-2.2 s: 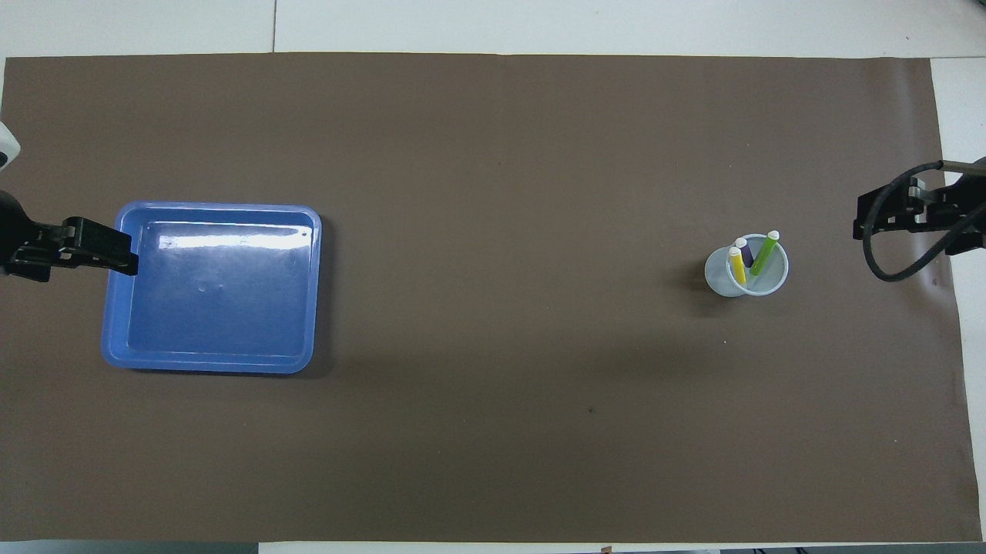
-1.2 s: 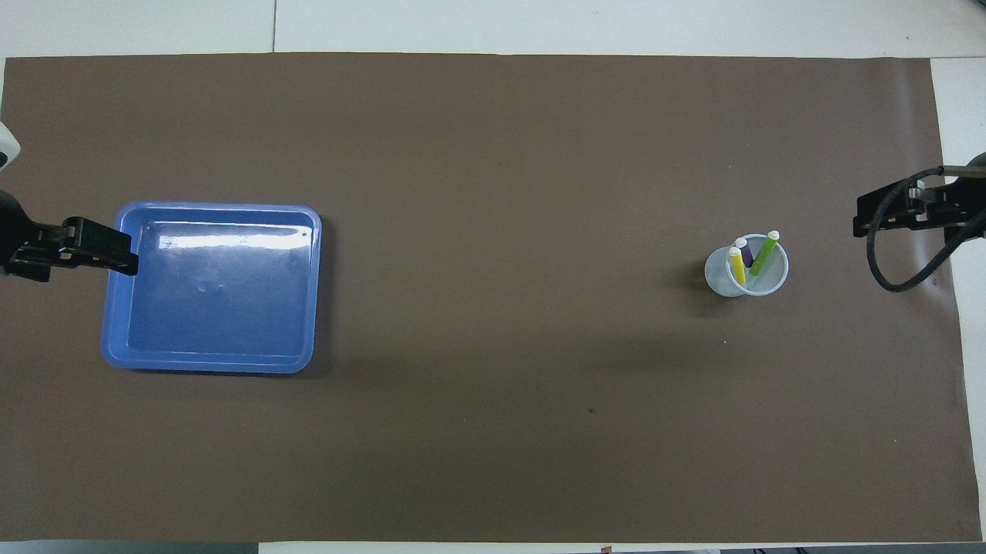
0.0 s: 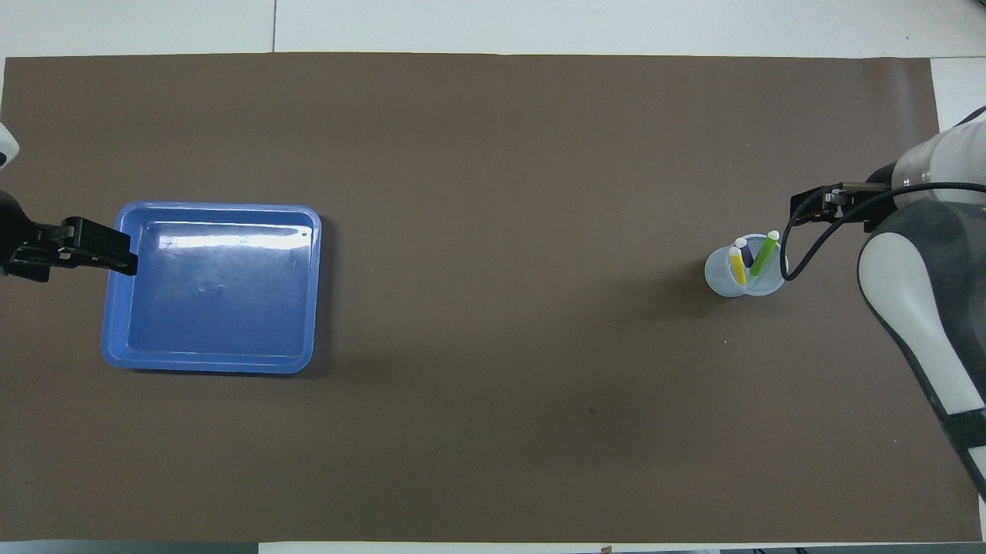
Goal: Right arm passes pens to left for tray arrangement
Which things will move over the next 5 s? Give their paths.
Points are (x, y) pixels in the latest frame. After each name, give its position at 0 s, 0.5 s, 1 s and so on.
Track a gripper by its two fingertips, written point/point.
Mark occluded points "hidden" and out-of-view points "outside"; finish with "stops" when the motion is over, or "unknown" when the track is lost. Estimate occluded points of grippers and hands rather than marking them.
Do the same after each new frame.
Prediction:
green pen: (763, 257) (763, 257) (763, 257) (763, 257) (778, 257) (802, 257) (750, 254) (568, 234) (457, 194) (390, 199) (358, 223)
robot's left gripper: (118, 263)/(35, 271) (114, 263)/(30, 272) (116, 261)/(38, 274) (128, 266)/(65, 287) (137, 257)/(78, 286) (179, 244)/(147, 284) (215, 238)/(204, 289) (242, 230)/(245, 289) (305, 229)/(308, 292) (313, 193)/(330, 264) (316, 183)/(336, 246)
robot's right gripper: (835, 230)/(772, 227) (812, 235)/(753, 234) (790, 235)/(765, 235) (778, 234)/(766, 234) (800, 230)/(788, 230) (845, 227)/(831, 227) (763, 229)/(752, 224) (607, 226)/(600, 215) (487, 184)/(485, 168) (425, 210)/(424, 195) (397, 234)/(395, 219)

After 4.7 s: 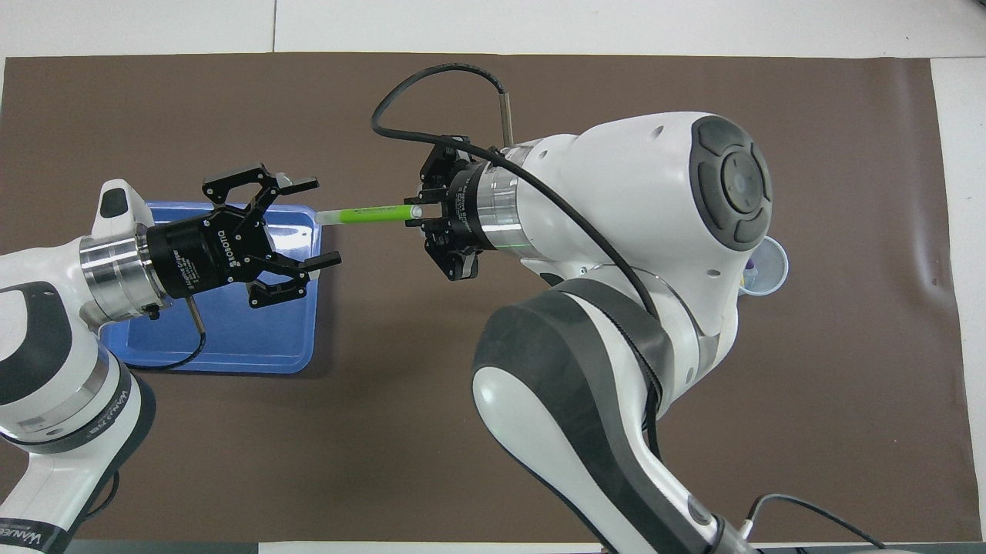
green pen: (370, 214) (351, 228) (348, 229) (348, 229) (348, 225) (347, 225) (346, 234) (337, 255) (265, 282) (245, 297) (257, 295)
robot's left gripper: (313, 181)/(335, 250) (327, 190)/(342, 242) (330, 197)/(341, 232) (333, 204)/(340, 229) (336, 212)/(340, 226) (334, 211)/(338, 225) (333, 222)/(335, 236) (317, 247)/(312, 258) (257, 259)/(247, 264) (255, 276)/(244, 277) (259, 276)/(248, 276)
robot's right gripper: (411, 221)/(410, 206) (397, 230)/(396, 215) (394, 233)/(392, 218) (394, 230)/(393, 215) (395, 230)/(393, 215) (418, 249)/(411, 187) (503, 233)/(478, 157) (652, 222)/(598, 164) (781, 216)/(707, 181) (863, 221)/(777, 203) (911, 234)/(820, 223)

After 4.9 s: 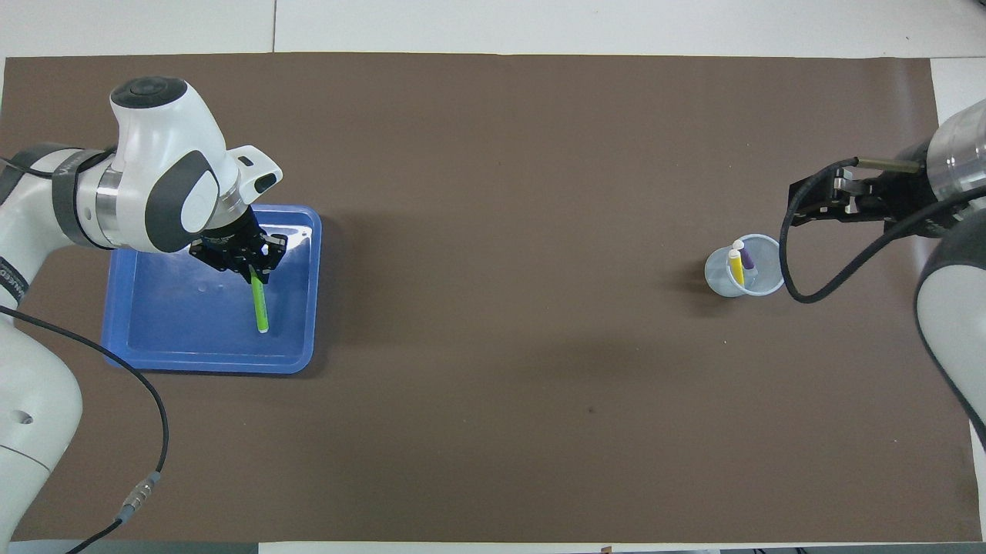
yellow pen: (738, 268) (738, 268) (738, 268) (738, 268) hidden hidden hidden hidden hidden hidden (780, 257)
robot's left gripper: (259, 276)/(248, 276) (260, 277)/(248, 277) (269, 274)/(228, 274) (274, 265)/(217, 266) (260, 244)/(200, 250) (261, 235)/(199, 254) (267, 224)/(214, 263) (250, 222)/(208, 270) (241, 226)/(209, 280) (242, 227)/(211, 281) (244, 219)/(218, 277)
robot's right gripper: (906, 233)/(815, 222) (905, 240)/(815, 229) (878, 229)/(795, 225) (797, 240)/(727, 228) (762, 257)/(701, 245) (760, 265)/(713, 257) (754, 261)/(722, 255) (749, 257)/(723, 252) (745, 254)/(734, 252) (789, 242)/(777, 238) (799, 243)/(786, 238)

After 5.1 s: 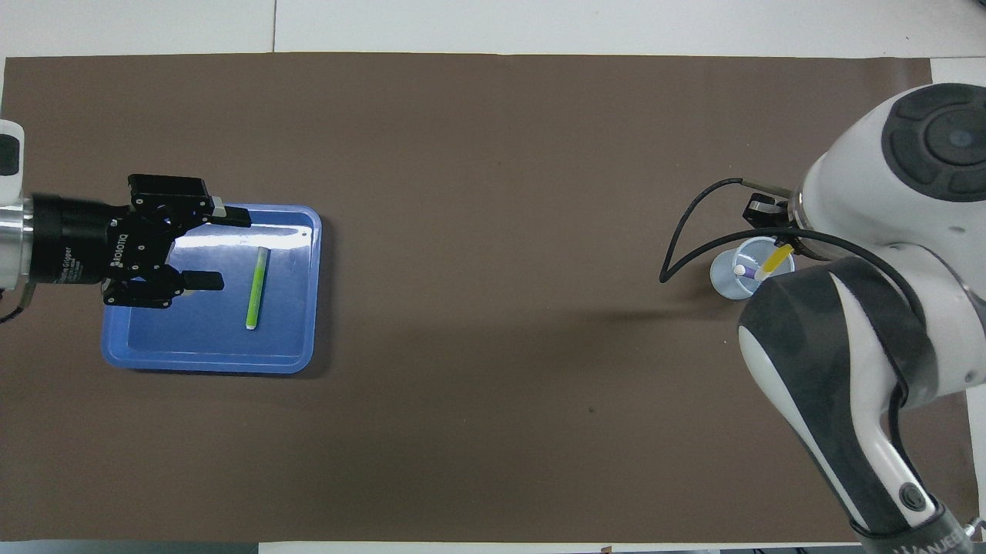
yellow pen: (780, 257) (704, 253) (565, 218) (438, 218) (392, 221) (364, 235) (356, 242) (356, 241) (356, 240) (356, 241) (355, 252)
robot's left gripper: (245, 218)/(221, 276) (259, 212)/(249, 279) (279, 215)/(282, 286) (324, 198)/(335, 275) (369, 215)/(377, 289) (359, 207)/(371, 271) (341, 203)/(354, 264) (344, 211)/(354, 254) (350, 226)/(353, 240) (349, 226)/(352, 240) (346, 248)/(347, 261)
robot's right gripper: (792, 245)/(778, 239) (697, 235)/(687, 225) (584, 212)/(580, 198) (468, 224)/(468, 209) (420, 228)/(421, 213) (396, 245)/(396, 230) (390, 250)/(390, 235) (390, 250)/(390, 235) (390, 249)/(390, 234) (411, 267)/(410, 215) (520, 242)/(504, 158)

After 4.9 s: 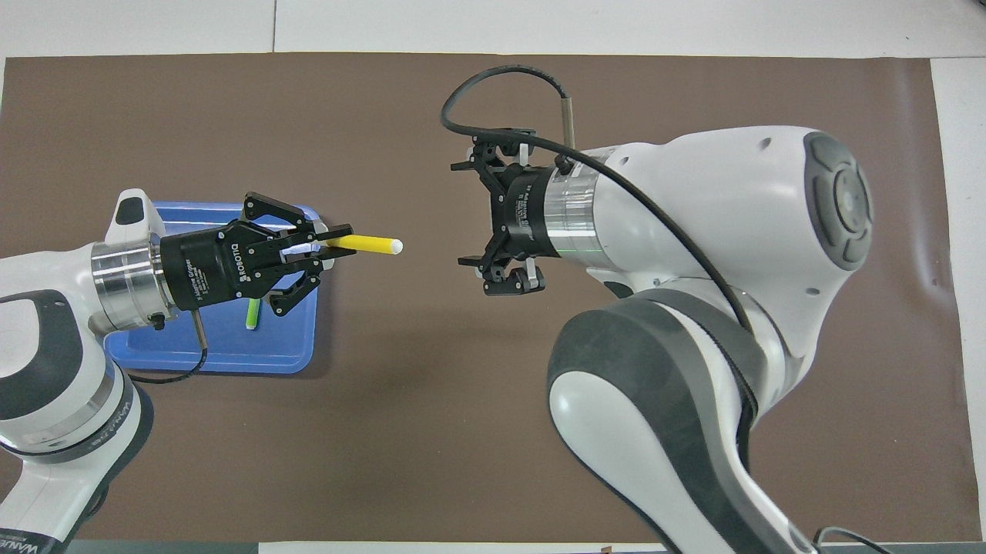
yellow pen: (356, 242) (349, 281) (278, 295) (211, 307) (190, 307) (196, 307) (185, 306) (163, 308) (147, 308) (138, 308) (134, 308)
robot's left gripper: (347, 233)/(350, 247) (324, 274)/(320, 285) (235, 288)/(225, 294) (190, 290)/(179, 292) (201, 295)/(190, 295) (204, 295)/(193, 296) (219, 292)/(172, 294) (222, 289)/(166, 292) (217, 282)/(159, 286) (205, 256)/(144, 263) (199, 235)/(138, 258)
robot's right gripper: (481, 251)/(473, 165) (647, 228)/(599, 165) (802, 213)/(734, 178) (870, 228)/(791, 212) (833, 240)/(760, 238) (778, 259)/(712, 269) (780, 270)/(720, 286) (772, 261)/(726, 273) (763, 261)/(731, 269) (756, 261)/(743, 264) (770, 248)/(757, 251)

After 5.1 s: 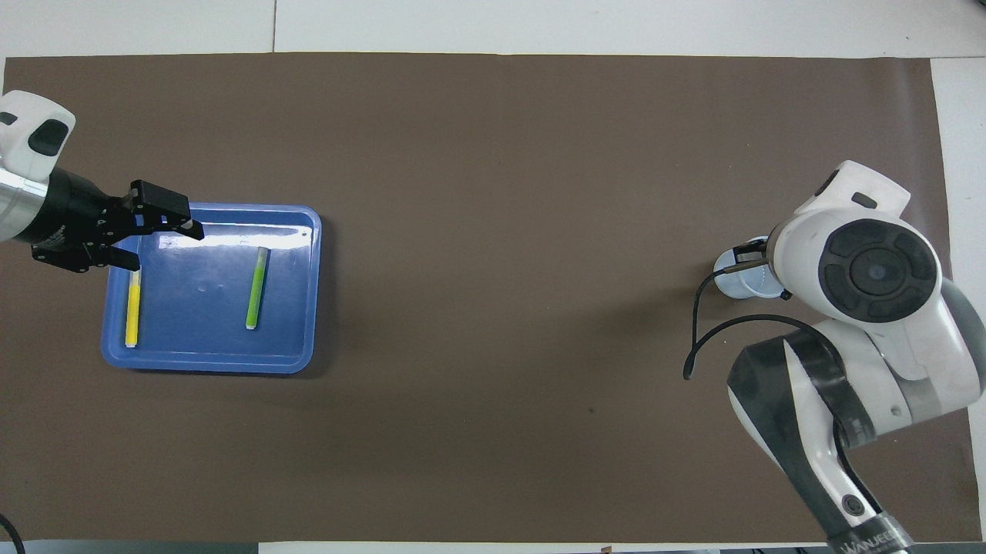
purple pen: hidden (784, 265) (731, 265) (496, 201) (435, 191) (359, 221) (355, 227) (350, 232) (348, 234) (346, 233) (343, 247)
robot's left gripper: (196, 232)/(136, 260) (214, 204)/(178, 259) (236, 196)/(231, 270) (267, 200)/(277, 279) (348, 193)/(363, 269) (363, 201)/(375, 262) (344, 195)/(359, 253) (346, 209)/(354, 243) (350, 221)/(353, 235) stops
robot's right gripper: (788, 239)/(773, 242) (808, 243)/(792, 244) (698, 240)/(687, 231) (535, 206)/(533, 191) (432, 205)/(432, 188) (384, 238)/(383, 222) (380, 241)/(380, 225) (381, 241)/(380, 226) (381, 241)/(380, 225) (385, 245)/(384, 219) (450, 240)/(445, 160)

